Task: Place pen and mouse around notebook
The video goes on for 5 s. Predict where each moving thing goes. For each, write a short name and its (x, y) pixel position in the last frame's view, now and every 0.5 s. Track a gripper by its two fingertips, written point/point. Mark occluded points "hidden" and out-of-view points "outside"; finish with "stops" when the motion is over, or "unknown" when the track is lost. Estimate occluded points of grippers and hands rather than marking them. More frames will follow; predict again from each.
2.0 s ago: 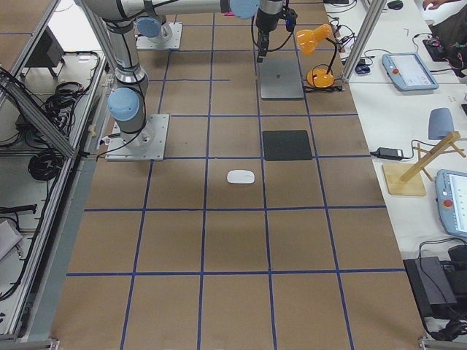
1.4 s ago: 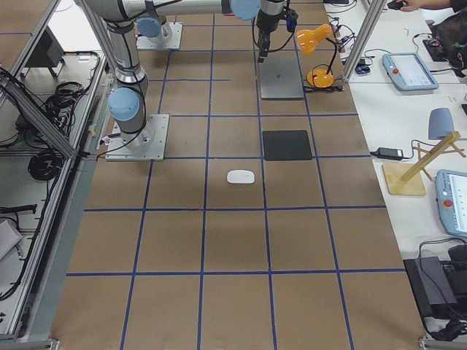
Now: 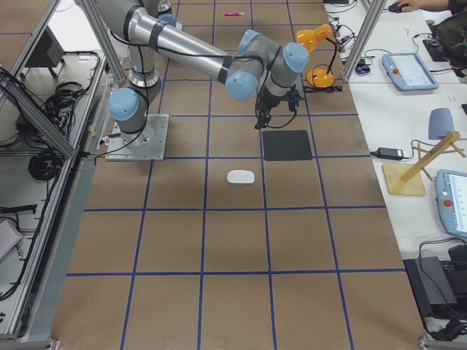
white computer mouse: (241, 176) (241, 176) (241, 176) (241, 176) (241, 176) (241, 176) (243, 173) (250, 163) (260, 154) (274, 148) (285, 144)
pink pen: (233, 14) (233, 14) (233, 14) (234, 14) (235, 14) (236, 15) (236, 19) (236, 31) (237, 43) (237, 57) (238, 69)
robot's left gripper: outside (240, 1)/(239, 10) (237, 8)/(237, 16) (235, 11)/(235, 18) (235, 14)/(235, 18) (236, 13)/(236, 15) (238, 17)/(240, 18) (239, 33)/(241, 34) (233, 50)/(236, 50) (235, 65)/(238, 65) (237, 72)/(240, 73)
robot's right gripper: (257, 108)/(256, 126) (249, 139)/(251, 158) (247, 154)/(248, 173) (243, 158)/(244, 176) (239, 163)/(240, 180) (240, 169)/(241, 185) (239, 172)/(240, 184) (247, 159)/(247, 170) (279, 137)/(280, 147) (284, 137)/(286, 147) (285, 133)/(287, 148)

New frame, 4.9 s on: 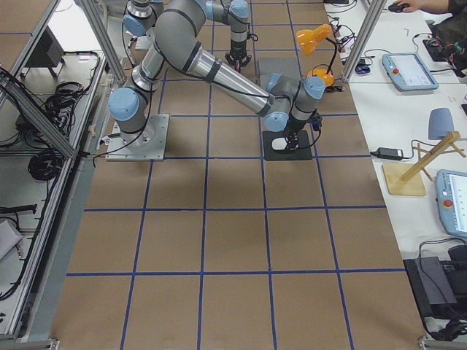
pink pen: (238, 67) (238, 73) (237, 78) stops
robot's left gripper: (237, 71)/(240, 71) (235, 73)/(242, 74) (236, 53)/(248, 60) (241, 10)/(245, 20) outside outside stops
robot's right gripper: (284, 135)/(286, 149) (288, 113)/(293, 128) (274, 73)/(279, 87) (256, 44)/(260, 58) (247, 44)/(248, 58) stops

